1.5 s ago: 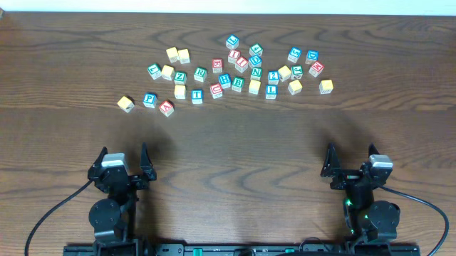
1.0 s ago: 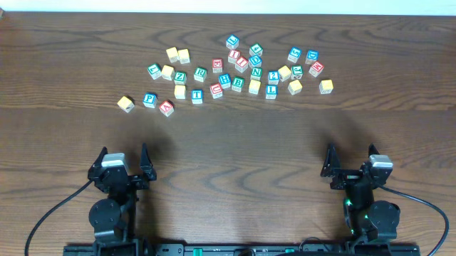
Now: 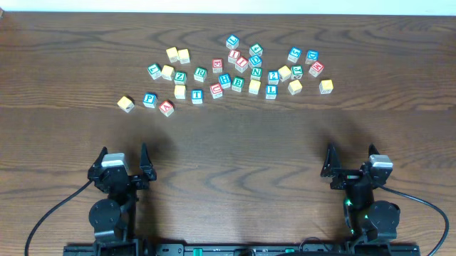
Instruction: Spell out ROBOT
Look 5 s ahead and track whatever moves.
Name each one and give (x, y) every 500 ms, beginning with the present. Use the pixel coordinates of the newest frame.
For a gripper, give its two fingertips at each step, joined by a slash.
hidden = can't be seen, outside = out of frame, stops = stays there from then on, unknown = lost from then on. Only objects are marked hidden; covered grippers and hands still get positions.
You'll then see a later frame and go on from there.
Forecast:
robot's left gripper: (108, 148)/(144, 145) (108, 148)/(144, 145) (108, 133)/(145, 131) (113, 90)/(150, 90) (157, 47)/(189, 55) (160, 41)/(193, 43) (188, 59)/(206, 59) (193, 70)/(209, 70) (193, 73)/(208, 73) (195, 74)/(203, 74) (180, 60)/(190, 60)
robot's right gripper: (332, 144)/(369, 146) (332, 144)/(368, 146) (329, 143)/(366, 143) (332, 117)/(371, 117) (314, 90)/(349, 87) (309, 86)/(342, 84) (310, 92)/(340, 90) (310, 95)/(339, 94) (310, 94)/(339, 93) (309, 94)/(340, 93) (310, 93)/(344, 91)

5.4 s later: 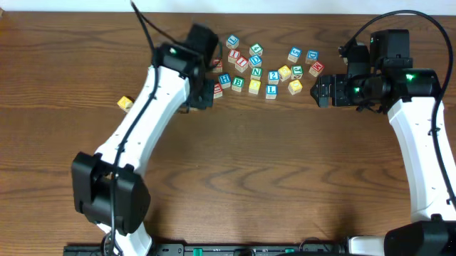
robot's left gripper: (189, 99)/(199, 100) (208, 112)/(216, 114) (213, 116)/(221, 117) (215, 118)/(222, 119) (211, 120)/(219, 121) (208, 122)/(223, 124) (200, 90)/(222, 94) (158, 80)/(183, 80) (131, 78)/(157, 74) stops
robot's right gripper: (313, 92)/(348, 90) (314, 92)/(349, 90) (314, 92)/(349, 90) (314, 92)/(349, 90) (314, 92)/(349, 90) (314, 92)/(349, 90) (313, 90)/(347, 88) (280, 80)/(308, 81) (255, 63)/(275, 65) (247, 76)/(263, 78) (246, 79)/(262, 81)

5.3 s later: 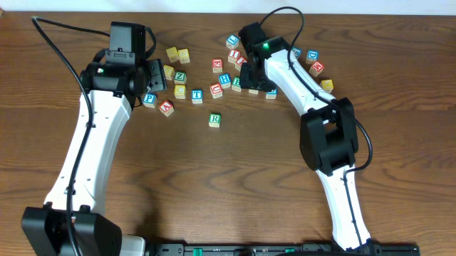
yellow O block: (254, 87) (254, 88) (241, 107) (232, 116) (225, 122) stops
robot's right gripper: (247, 84)/(260, 86) (252, 86)/(258, 87) (242, 104)/(249, 104) (226, 118)/(233, 117) (219, 121)/(231, 120) (219, 107)/(233, 106) (237, 65)/(251, 67) (235, 73)/(249, 75) (231, 75)/(245, 78) (233, 78)/(245, 80) (239, 82)/(246, 83)

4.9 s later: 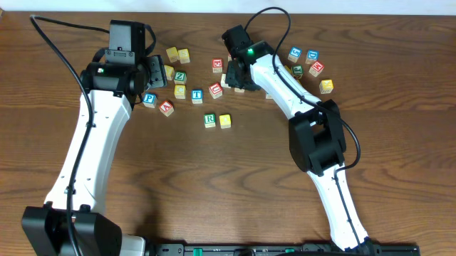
green B block: (239, 85) (248, 93) (238, 121) stops
yellow O block: (295, 87) hidden (295, 87) (295, 87) (295, 87) (295, 87) (295, 87) (297, 87) (297, 95) (266, 107) (259, 114)
robot's right gripper: (236, 81)/(246, 83) (245, 91)/(252, 91) (234, 119)/(241, 118) (231, 116)/(243, 114) (278, 72)/(295, 71) (290, 81)/(305, 79) (289, 82)/(302, 81) (294, 85)/(303, 84) (293, 94)/(301, 94) (260, 106)/(268, 105) (252, 115)/(261, 116)

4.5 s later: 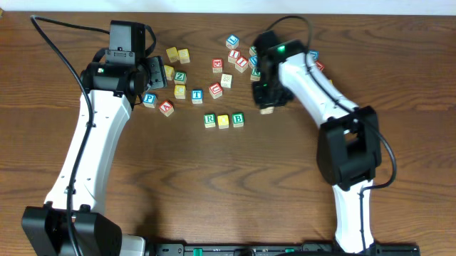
yellow O block: (266, 107) (259, 114) (253, 120) (249, 121) stops
robot's left gripper: (131, 75)/(157, 71) (131, 75)/(157, 71) (131, 75)/(157, 71) (131, 75)/(157, 71) (131, 75)/(157, 71) (131, 75)/(157, 71) (132, 75)/(157, 71) (134, 78)/(159, 74) (137, 78)/(162, 75) (111, 83)/(135, 75) (108, 88)/(132, 79)
robot's right gripper: (260, 106)/(268, 105) (252, 115)/(261, 116) (250, 119)/(254, 122) (244, 111)/(251, 124) (240, 97)/(256, 123) (251, 78)/(279, 79) (272, 74)/(288, 74) (293, 80)/(310, 81) (258, 83)/(275, 82) (200, 73)/(216, 69) (185, 89)/(201, 86)

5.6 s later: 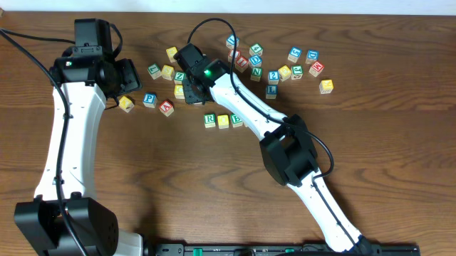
green B block: (237, 119) (237, 119) (237, 119) (237, 119) (236, 120) (235, 121) (234, 128) (234, 133) stops
yellow O block: (248, 118) (248, 118) (248, 118) (248, 118) (247, 119) (245, 122) (245, 128) hidden hidden hidden (252, 128)
blue T block: (197, 97) hidden hidden (270, 103) (259, 113) (257, 117) (257, 121) (259, 122) (263, 122) hidden hidden
robot's left gripper: (108, 88)/(132, 79) (108, 88)/(132, 79) (108, 87)/(132, 79) (112, 89)/(135, 79) (181, 114)/(188, 112) (203, 119)/(205, 119) (208, 120)/(210, 120) (161, 87)/(162, 87) (149, 91)/(151, 90) stops
robot's right gripper: (191, 94)/(204, 92) (195, 95)/(203, 94) (212, 82)/(219, 82) (268, 104)/(275, 104) (256, 111)/(262, 110) (252, 116)/(259, 116) (249, 118)/(266, 117) (241, 129)/(253, 117) (245, 138)/(248, 126) (247, 132)/(259, 126) (246, 130)/(259, 129)

